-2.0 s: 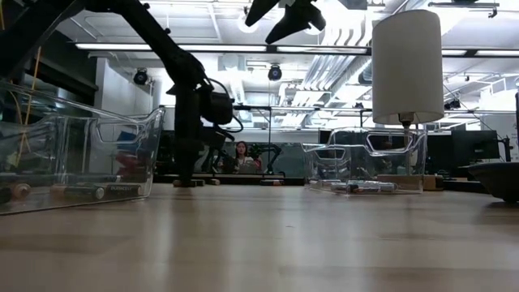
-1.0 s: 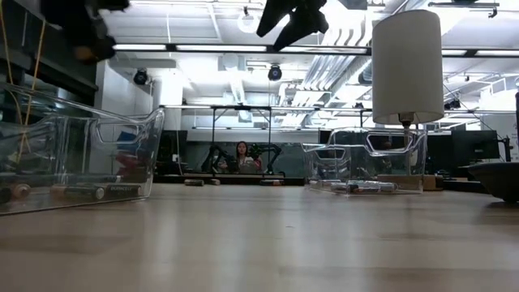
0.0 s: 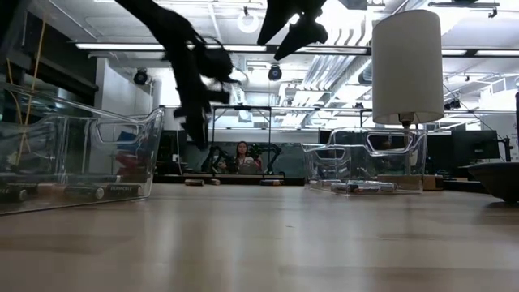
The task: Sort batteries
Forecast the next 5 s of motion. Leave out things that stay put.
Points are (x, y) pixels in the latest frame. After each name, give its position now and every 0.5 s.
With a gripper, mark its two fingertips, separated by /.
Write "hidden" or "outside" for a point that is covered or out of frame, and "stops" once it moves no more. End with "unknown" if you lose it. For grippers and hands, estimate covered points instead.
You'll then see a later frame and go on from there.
black and copper battery: (13, 195) (15, 194) (16, 193) (16, 193) (16, 193) (17, 193) (27, 192) (61, 191) (84, 188) stops
black and copper battery: (195, 182) (195, 182) (190, 181) (157, 140) (92, 42) (20, 169) (22, 181) (78, 189) (96, 188) stops
clear plastic bin: (75, 151) (75, 151) (75, 151) (75, 151) (75, 151) (75, 151) (78, 150) (95, 146) (101, 148) stops
robot's left gripper: (205, 144)/(203, 147) (208, 172)/(206, 177) (196, 187)/(193, 190) (206, 139)/(206, 139) (106, 43)/(103, 39) (84, 94)/(62, 78) (126, 147)/(124, 148) (164, 148)/(164, 148) (207, 120)/(207, 120) (215, 160)/(219, 160) (211, 175)/(225, 174)
robot's right gripper: (260, 47)/(275, 60) (259, 46)/(276, 60) (259, 45)/(275, 60) (260, 42)/(276, 58) (269, 51)/(284, 63) (270, 55)/(285, 66) (270, 55)/(285, 67) (270, 56)/(285, 67) (270, 56)/(285, 67) (266, 56)/(283, 68) (266, 56)/(283, 68)

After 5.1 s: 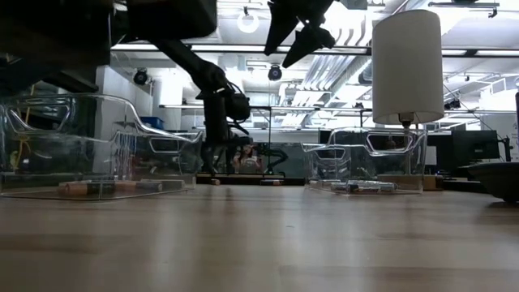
black and copper battery: (212, 182) (209, 182) (207, 182) (205, 181) (201, 152) (175, 101) (132, 127) (137, 168) (139, 187) hidden hidden
black and copper battery: (270, 182) (270, 182) (270, 182) (270, 182) (270, 182) (270, 182) (270, 182) (270, 182) (270, 182) (268, 184) (286, 189)
robot's left gripper: (211, 175)/(226, 174) (207, 183)/(222, 183) (203, 190)/(211, 191) (198, 190)/(205, 191) (208, 158)/(210, 158) (167, 90)/(168, 89) (168, 120)/(176, 111) (254, 148)/(266, 144) (268, 174)/(278, 171) (267, 178)/(274, 174) (258, 186)/(262, 183)
robot's right gripper: (266, 56)/(283, 68) (270, 59)/(286, 69) (271, 61)/(286, 70) (270, 60)/(287, 71) (271, 60)/(287, 70) (273, 63)/(289, 70) (274, 67)/(289, 74) (267, 43)/(284, 54) stops

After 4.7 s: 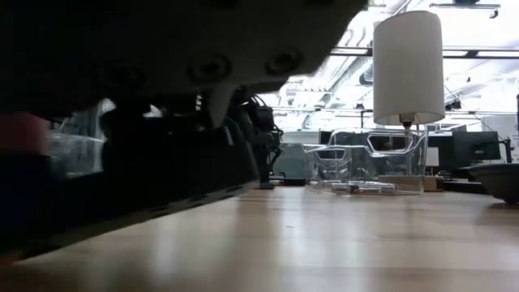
black and copper battery: (266, 186) (304, 192) (335, 194) (359, 193) (371, 192) (374, 192) (372, 192) (364, 193) (355, 193) (352, 193) (349, 194)
clear plastic bin: (365, 161) (365, 161) (365, 161) (362, 161) (361, 161) (357, 161) stops
robot's left gripper: (262, 185)/(266, 182) (250, 168)/(254, 164) (255, 72)/(255, 72) (223, 22)/(223, 22) (215, 34)/(215, 34) stops
robot's right gripper: (265, 40)/(283, 53) (275, 45)/(293, 57) (337, 125)/(361, 137) (327, 178)/(355, 179) (350, 178)/(378, 173) (362, 198)/(384, 189) (361, 202)/(376, 195) (368, 205)/(381, 199) (379, 210)/(392, 206) (392, 212)/(397, 211) (333, 159)/(352, 163)

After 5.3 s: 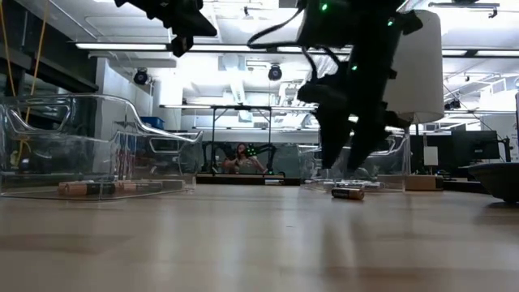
black and copper battery: (348, 194) (347, 194) (261, 112) (166, 86) (165, 186) stops
robot's left gripper: (215, 34)/(215, 34) (215, 34)/(215, 34) (215, 34)/(215, 34) (217, 32)/(217, 32) (214, 45)/(214, 45) (223, 98)/(223, 98) (248, 85)/(248, 85) (239, 67)/(239, 67) (235, 73)/(235, 73) stops
robot's right gripper: (329, 170)/(352, 172) (328, 208)/(347, 205) (261, 127)/(264, 129) (157, 77)/(161, 81) (198, 85)/(214, 93) (270, 119)/(284, 125) (260, 151)/(272, 156) (263, 171)/(273, 174) (262, 175)/(273, 176) (262, 177)/(274, 179) (259, 177)/(273, 183)

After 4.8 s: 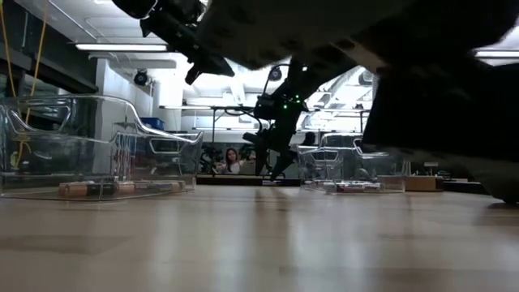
silver and black battery: (272, 182) (276, 182) (280, 184) (285, 185) (291, 186) (298, 187) (303, 188) (308, 189) (312, 190) stops
robot's left gripper: (234, 75)/(234, 75) (232, 77)/(232, 77) (231, 78)/(231, 78) (231, 78)/(231, 78) (231, 78)/(231, 78) (231, 77)/(231, 77) (230, 75)/(230, 75) (235, 10)/(235, 10) outside outside outside
robot's right gripper: (260, 177)/(273, 181) (251, 167)/(264, 175) (262, 172)/(275, 176) (261, 176)/(268, 176) (279, 178)/(280, 180) (283, 179)/(284, 179) (287, 172)/(286, 173) (280, 128)/(280, 131) (299, 131)/(296, 136) (305, 126)/(297, 128) (311, 167)/(298, 166)

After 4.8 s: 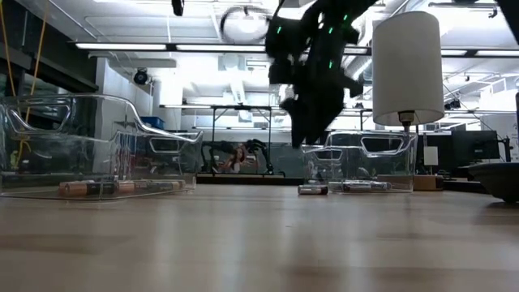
black and copper battery: (84, 188) (84, 188) (84, 188) (84, 188) (84, 188) (84, 188) (84, 188) (105, 187) (119, 185) stops
black and copper battery: (96, 188) (96, 188) (96, 188) (96, 188) (96, 188) (96, 188) (96, 188) (118, 187) (134, 185) stops
black and copper battery: (139, 187) (139, 187) (139, 187) (139, 187) (139, 187) (139, 187) (139, 187) (152, 186) (157, 184) stops
black and copper battery: (166, 186) (166, 186) (166, 186) (166, 186) (166, 186) (166, 186) (166, 186) (175, 185) stops
silver and black battery: (313, 190) (314, 190) (305, 165) (328, 119) (354, 162) (357, 186) stops
clear plastic bin: (101, 148) (101, 148) (101, 148) (101, 148) (101, 148) (101, 148) (101, 148) (120, 151) (133, 154) stops
robot's left gripper: outside outside outside outside outside (157, 75)/(157, 75) (162, 152)/(162, 152) (172, 153)/(172, 153) (160, 153)/(160, 153) (180, 134)/(180, 134) (222, 71)/(222, 71)
robot's right gripper: (308, 144)/(296, 146) (316, 188)/(304, 186) (312, 198)/(309, 197) (310, 110)/(311, 110) (356, 128)/(361, 129) (346, 113)/(357, 116) (344, 113)/(356, 116) (343, 113)/(356, 116) (343, 113)/(357, 116) (345, 114)/(358, 117) (347, 108)/(348, 109)

